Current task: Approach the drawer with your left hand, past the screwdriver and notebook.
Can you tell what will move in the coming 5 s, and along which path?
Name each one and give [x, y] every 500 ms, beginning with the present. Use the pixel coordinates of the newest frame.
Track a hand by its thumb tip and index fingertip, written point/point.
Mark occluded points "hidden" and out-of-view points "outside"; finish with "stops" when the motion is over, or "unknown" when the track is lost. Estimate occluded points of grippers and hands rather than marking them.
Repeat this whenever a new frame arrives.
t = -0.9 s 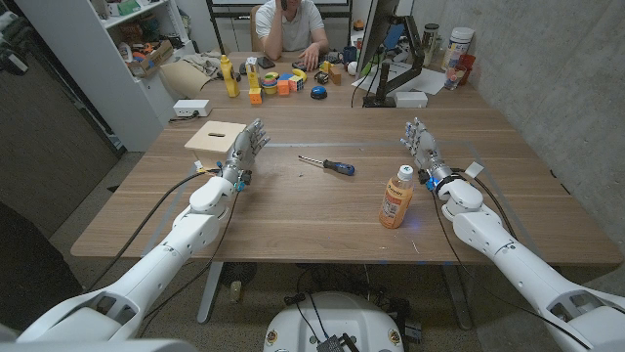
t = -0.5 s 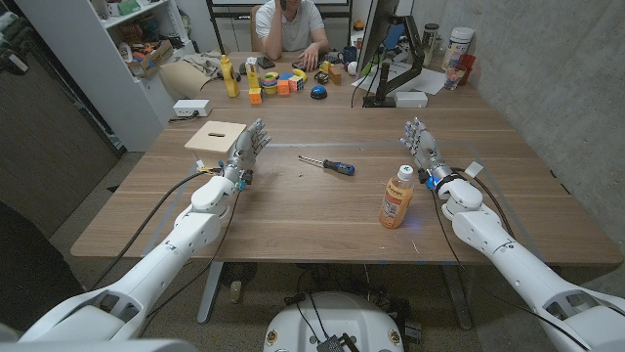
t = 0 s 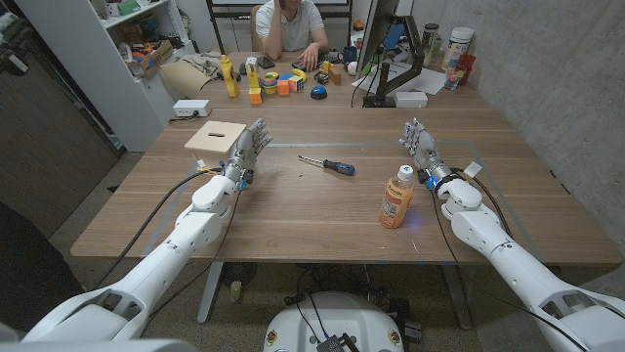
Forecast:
left robot hand: [249, 131]/[261, 119] [247, 118]/[260, 104] [248, 104]/[256, 87] [249, 98]/[249, 77] [242, 99]/[239, 80] [235, 101]/[229, 83] [230, 107]/[223, 91] [226, 113]/[218, 99] [222, 119]/[213, 108] [230, 118]/[224, 108] [234, 119]/[228, 109]

